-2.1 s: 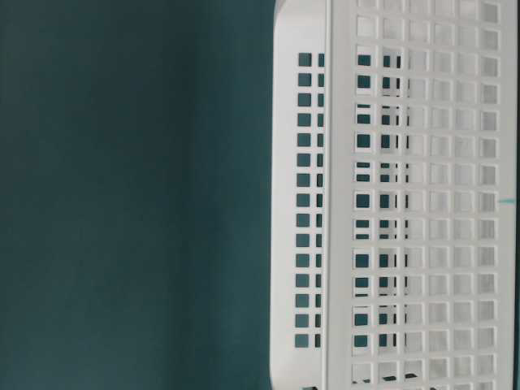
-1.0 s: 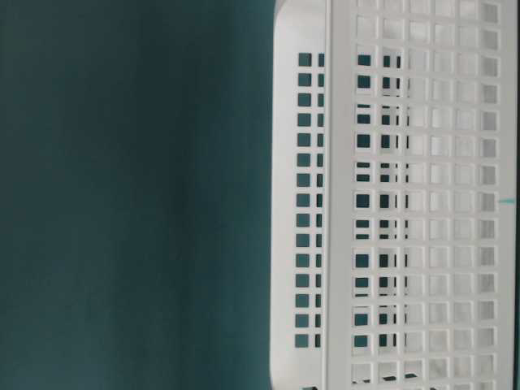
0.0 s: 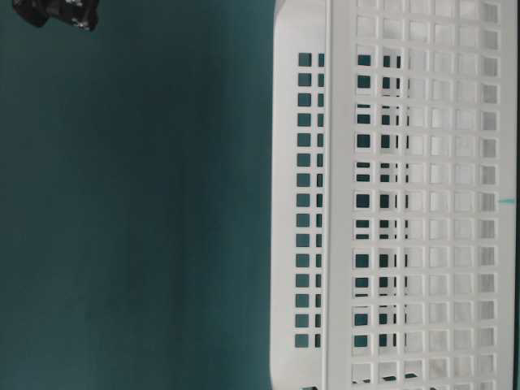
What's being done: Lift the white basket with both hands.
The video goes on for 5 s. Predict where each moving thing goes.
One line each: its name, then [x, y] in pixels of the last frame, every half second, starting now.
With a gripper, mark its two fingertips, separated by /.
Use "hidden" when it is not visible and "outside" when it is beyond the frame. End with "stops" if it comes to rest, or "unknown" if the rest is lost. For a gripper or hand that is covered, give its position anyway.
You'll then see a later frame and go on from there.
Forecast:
white plastic basket: [396, 197] [396, 197] [396, 197] [396, 197] [396, 197] [396, 196] [385, 196] [295, 195] [142, 192] [77, 191] [49, 192]
left gripper: outside [190, 382]/[190, 387] [274, 366]/[272, 367] [357, 350]/[355, 347] [379, 369]/[375, 360] [396, 384]/[393, 376] [383, 388]/[383, 378] [293, 388]/[292, 380] [145, 388]/[144, 380] outside outside
right gripper: outside [225, 1]/[225, 4] [298, 11]/[298, 14] [372, 21]/[372, 23] [395, 15]/[394, 22] [402, 2]/[400, 13] [387, 0]/[386, 8] [299, 1]/[299, 9] outside outside outside

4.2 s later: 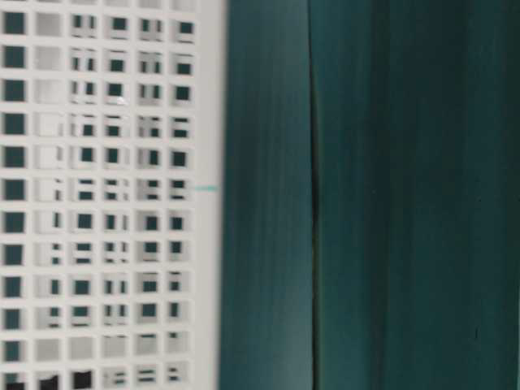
white plastic basket: [93, 191] [66, 192] [39, 193] [11, 193] [7, 190] [2, 187] [52, 188] [116, 190] [179, 192] [238, 194] [295, 196]
left gripper: [99, 388]/[99, 379] outside outside outside outside outside outside outside [146, 388]/[142, 381] [195, 388]/[191, 384] [256, 388]/[250, 387]
right gripper: outside outside outside outside outside outside outside outside [180, 0]/[177, 2] [232, 0]/[229, 2] [295, 0]/[292, 3]

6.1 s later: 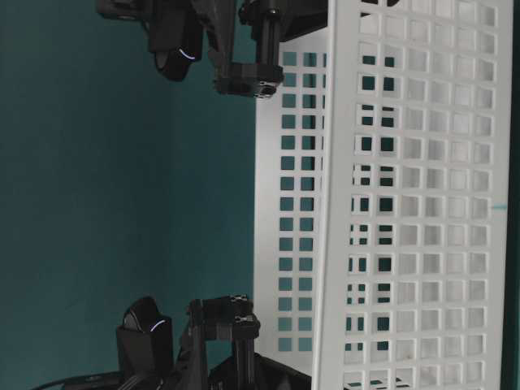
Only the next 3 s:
white plastic basket: [383, 200] [388, 199] [393, 198] stops
left gripper: [353, 388]/[349, 388] [359, 388]/[355, 388] [364, 388]/[361, 388] [371, 388]/[369, 385] [387, 374]/[385, 367] [364, 338]/[361, 331] [282, 349]/[281, 344]
right gripper: [400, 0]/[396, 3] [405, 0]/[402, 3] [408, 0]/[405, 3] [408, 0]/[405, 3] [407, 9]/[402, 17] [383, 50]/[383, 58] [289, 45]/[289, 50]

